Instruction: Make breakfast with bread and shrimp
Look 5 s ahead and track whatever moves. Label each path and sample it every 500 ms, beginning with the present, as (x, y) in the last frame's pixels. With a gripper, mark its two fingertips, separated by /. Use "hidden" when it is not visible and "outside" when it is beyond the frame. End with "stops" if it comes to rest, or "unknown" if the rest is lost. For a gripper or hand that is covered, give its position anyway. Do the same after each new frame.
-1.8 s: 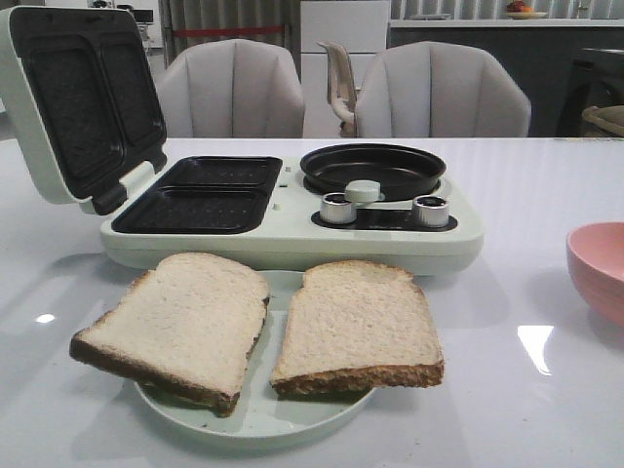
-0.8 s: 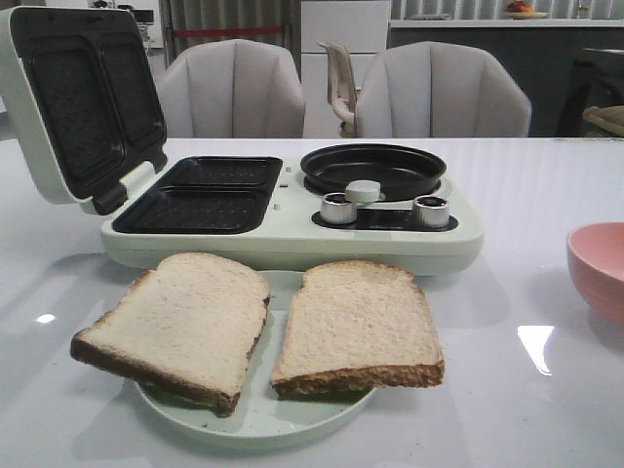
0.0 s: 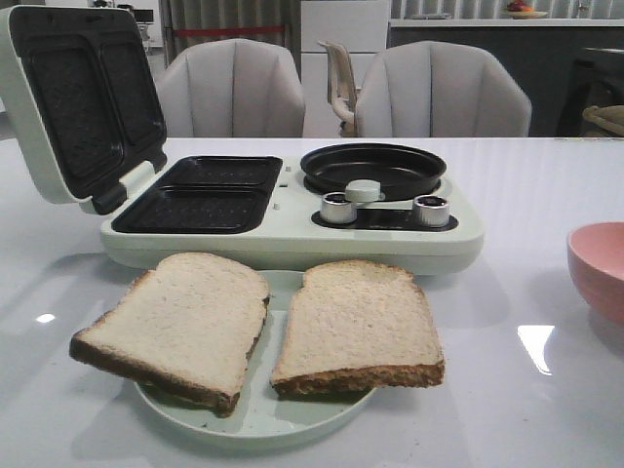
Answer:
pale bread slice: (175, 330) (175, 330) (175, 330) (175, 330) (175, 330) (178, 327) (171, 291) (161, 187) (187, 127) (217, 124) (226, 140)
robot's left gripper: outside outside outside (40, 253)/(26, 349) (105, 273)/(90, 358) (138, 287)/(121, 354) (132, 281)/(126, 311) (54, 86)/(58, 118) (118, 80)/(123, 104) (188, 79)/(191, 97) (186, 104)/(189, 119)

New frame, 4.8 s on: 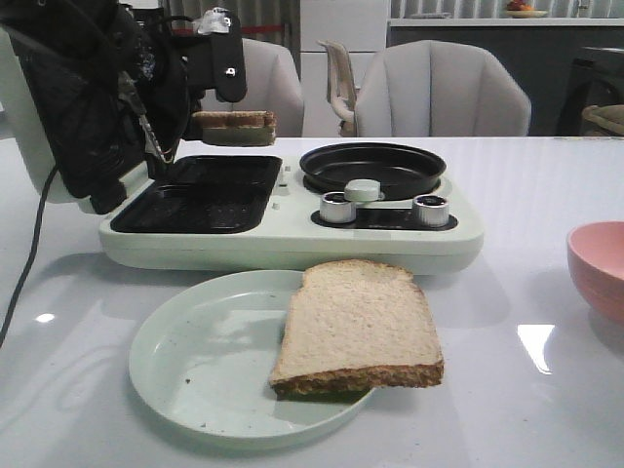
pale bread slice: (228, 128) (226, 151) (226, 159) (221, 162) stops
brown bread slice: (358, 329) (358, 329) (358, 329) (358, 329) (358, 329) (358, 329) (358, 329) (358, 329) (358, 329) (358, 330) (356, 303)
robot's left gripper: (189, 85)/(192, 101) (190, 112)/(194, 134) (180, 106)/(186, 146) (156, 70)/(167, 116) outside/(123, 46) outside outside outside stops
robot's right gripper: outside outside outside outside outside outside outside (551, 271)/(621, 301) (413, 318)/(471, 343) (378, 315)/(421, 333) (384, 277)/(411, 289)

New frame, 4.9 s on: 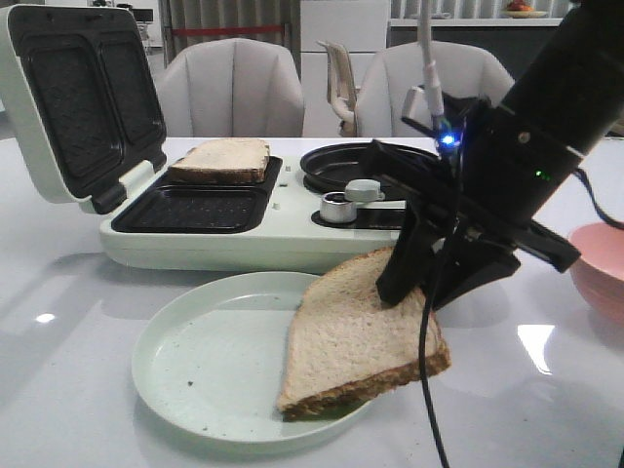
brown bread slice: (361, 333) (317, 179) (222, 148) (213, 164) (203, 179) (196, 192) stops
robot's right gripper: (384, 300)/(410, 312) (331, 119)/(356, 135) (236, 122)/(255, 137) (194, 139)/(231, 168) (255, 65)/(301, 90) outside outside outside stops

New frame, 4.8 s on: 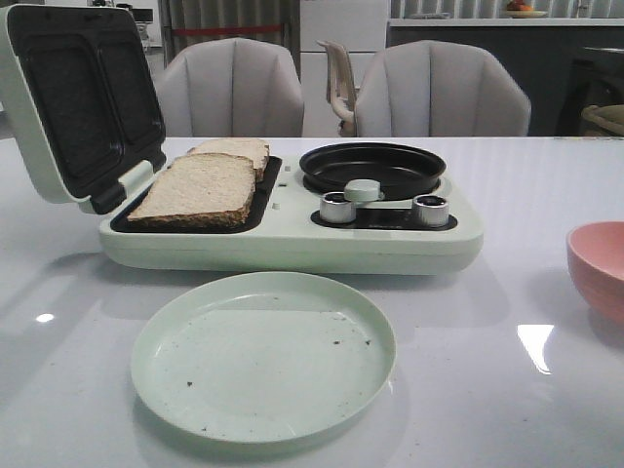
mint green sandwich maker lid: (84, 107) (112, 103) (177, 155) (198, 173) stops
pink bowl: (605, 271) (605, 271) (605, 271) (605, 271) (605, 271) (605, 271) (605, 271) (605, 271) (601, 249) (568, 145) (534, 41)
robot's left gripper: outside (16, 23)/(24, 15) (98, 14)/(107, 7) (31, 15)/(42, 14) outside outside outside outside outside stops

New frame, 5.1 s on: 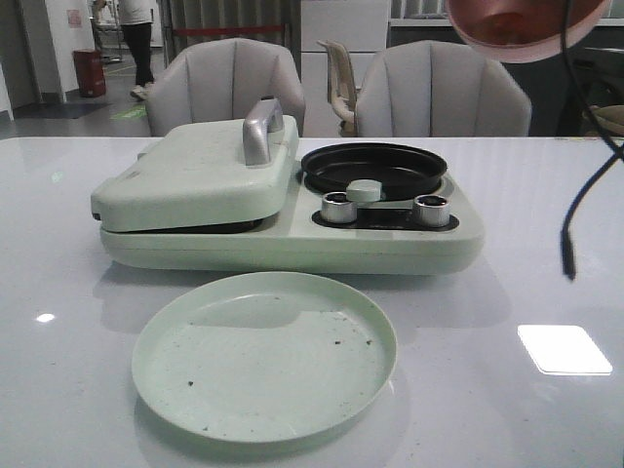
pink bowl: (527, 18) (480, 14) (433, 11) (416, 29) (422, 36) (412, 17) (462, 29) (549, 128) (595, 238) (595, 272) (596, 274)
orange shrimp: (502, 27) (462, 28) (421, 28) (403, 63) (394, 101) (349, 166) (339, 179) stops
pale orange shrimp: (520, 35) (480, 33) (441, 31) (427, 63) (421, 87) (408, 163) (406, 179) stops

